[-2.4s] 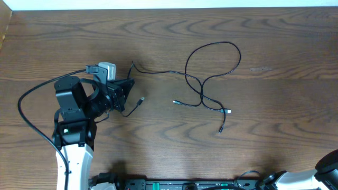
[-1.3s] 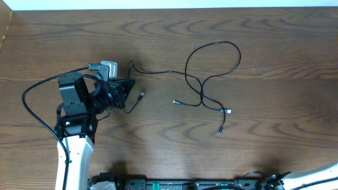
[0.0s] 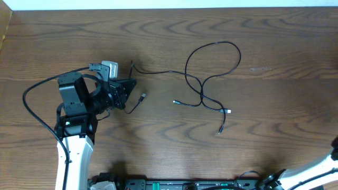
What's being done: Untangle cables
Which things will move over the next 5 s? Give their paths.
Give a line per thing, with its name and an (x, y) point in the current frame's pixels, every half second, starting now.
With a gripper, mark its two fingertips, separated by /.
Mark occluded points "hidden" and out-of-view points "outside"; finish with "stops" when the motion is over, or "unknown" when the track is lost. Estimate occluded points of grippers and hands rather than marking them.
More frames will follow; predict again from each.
black cable with dark plugs: (164, 84) (164, 82) (166, 88) (166, 91) (169, 92) (171, 94) (180, 85) (190, 73) (196, 66) stops
robot's left gripper: (134, 80)/(135, 80) (135, 80)/(136, 80) (136, 89)/(137, 90) (138, 91)/(139, 92) (138, 91)/(139, 92) (138, 91)/(139, 91) (136, 89)/(140, 93) (136, 90)/(141, 94) (137, 92)/(142, 97) (136, 95)/(140, 99) (135, 96)/(140, 99)
robot's right gripper: outside (256, 54)/(276, 52) (190, 67)/(199, 50) (158, 77)/(162, 55) (144, 87)/(146, 66) (156, 73)/(156, 73) (186, 66)/(186, 66) (222, 34)/(222, 34) (254, 32)/(259, 32) (212, 40)/(229, 40) (189, 54)/(205, 54)

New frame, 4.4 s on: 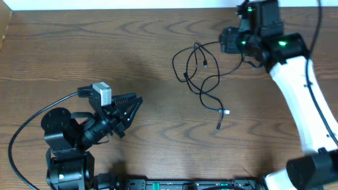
black cable with dark plugs: (196, 66) (196, 66) (196, 66) (198, 66) (224, 52) (280, 66) (308, 61) hidden hidden hidden hidden
robot's left gripper: (136, 95)/(141, 99) (135, 95)/(140, 98) (136, 99)/(141, 102) (136, 101)/(141, 104) (136, 101)/(141, 104) (136, 101)/(141, 104) (136, 101)/(141, 105) (135, 105)/(140, 108) (134, 102)/(140, 104) stops
robot's right gripper: (219, 39)/(235, 39) (192, 51)/(207, 51) (187, 64)/(201, 65) (200, 60)/(200, 60) (253, 22)/(253, 22) (330, 21)/(330, 21) outside outside outside outside outside

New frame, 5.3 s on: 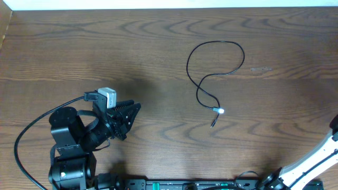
robot's left gripper: (134, 102)/(140, 104) (133, 101)/(142, 106) (129, 101)/(147, 111) (124, 104)/(143, 111) (106, 99)/(130, 102) (101, 99)/(126, 99) (101, 99)/(126, 99) (103, 99)/(127, 100) (103, 100)/(127, 100) (103, 100)/(128, 100) (104, 103)/(128, 103)
robot's right gripper: outside (337, 24)/outside (302, 32)/(333, 41) (289, 53)/(322, 61) (256, 70)/(281, 72) (242, 65)/(260, 66) (244, 49)/(261, 51) (239, 54)/(257, 58) (232, 56)/(249, 61) (229, 55)/(243, 58) (234, 60)/(234, 60)

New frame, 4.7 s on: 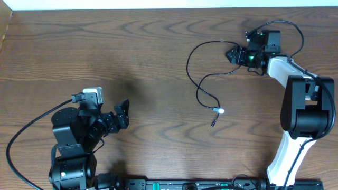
black cable with silver USB plug: (213, 78) (210, 81) (228, 70) (253, 53) (263, 50) (294, 58) (318, 64) (318, 62) (319, 63) (321, 63) (323, 63)
robot's left gripper: (103, 100)/(128, 101) (105, 105)/(129, 105) (108, 107)/(132, 107) (110, 105)/(135, 107) (110, 100)/(135, 103) (109, 95)/(134, 98) (118, 93)/(141, 96) (133, 91)/(155, 100) (138, 92)/(159, 102) stops
robot's right gripper: (227, 54)/(240, 57) (235, 63)/(235, 63) (255, 31)/(255, 31) (280, 13)/(280, 13) outside outside outside outside outside outside outside

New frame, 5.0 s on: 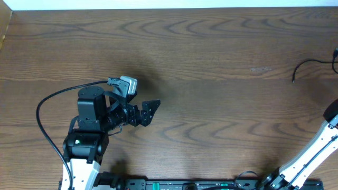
black cable with silver USB plug: (323, 63) (323, 63) (323, 63) (324, 63) (326, 71) (327, 75) stops
robot's left gripper: (138, 92)/(159, 102) (142, 93)/(163, 104) (142, 95)/(163, 106) (142, 96)/(163, 107) (142, 97)/(163, 109) (133, 87)/(157, 97) (131, 79)/(155, 88) (114, 82)/(142, 88) (106, 100)/(135, 105) (99, 108)/(130, 113) (92, 109)/(123, 111)
robot's right gripper: outside outside outside outside outside outside outside outside (321, 20)/outside (325, 51)/outside (296, 73)/(333, 85)

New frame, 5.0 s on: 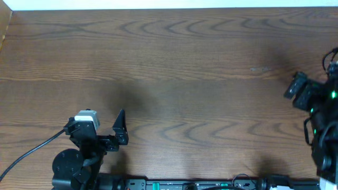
robot's left gripper: (92, 109)/(123, 111) (86, 111)/(118, 110) (87, 121)/(119, 121) (85, 123)/(117, 122) (88, 132)/(119, 130) (90, 141)/(120, 140) (85, 144)/(117, 142) (82, 125)/(113, 120) (91, 108)/(119, 104) (87, 109)/(115, 104) (92, 108)/(120, 106)
robot's right gripper: (296, 73)/(333, 85) (282, 83)/(320, 88) (271, 107)/(304, 112) (280, 109)/(313, 118) (273, 123)/(305, 133) (270, 132)/(302, 141) stops

